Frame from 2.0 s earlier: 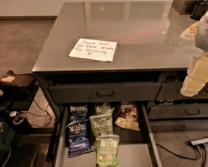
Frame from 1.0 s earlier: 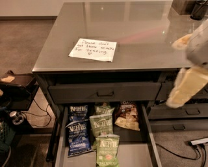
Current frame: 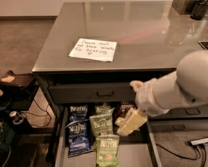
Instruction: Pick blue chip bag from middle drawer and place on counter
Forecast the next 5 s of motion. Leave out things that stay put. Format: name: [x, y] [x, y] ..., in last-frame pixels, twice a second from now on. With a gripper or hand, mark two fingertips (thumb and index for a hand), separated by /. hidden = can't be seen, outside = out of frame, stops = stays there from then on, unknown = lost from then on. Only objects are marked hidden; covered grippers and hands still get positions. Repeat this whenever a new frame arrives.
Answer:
robot gripper: [120, 134]/[131, 84] [107, 140]/[118, 96] [103, 139]/[114, 97] [97, 134]/[105, 100] [91, 130]/[96, 104] [89, 130]/[94, 104] [86, 131]/[91, 105] [83, 133]/[87, 106] stops
human hand: outside outside outside outside outside outside outside outside [2, 73]/[8, 70] [5, 81]/[11, 67] outside

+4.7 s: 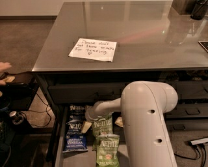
blue chip bag: [76, 137] [76, 137] [76, 137] [76, 139] [77, 141] stops
robot gripper: [83, 132]/[87, 107] [83, 131]/[87, 106] [83, 130]/[87, 106] [83, 133]/[87, 107] [84, 144]/[87, 111] [83, 145]/[85, 111] [79, 147]/[82, 114] [77, 149]/[79, 116] [76, 150]/[78, 118] [76, 151]/[78, 119] [77, 152]/[79, 120]

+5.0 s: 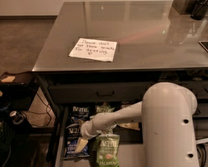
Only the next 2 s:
robot gripper: [77, 152]/[79, 120] [76, 151]/[78, 122] [75, 147]/[77, 126] [74, 143]/[75, 130] [75, 139]/[76, 134]

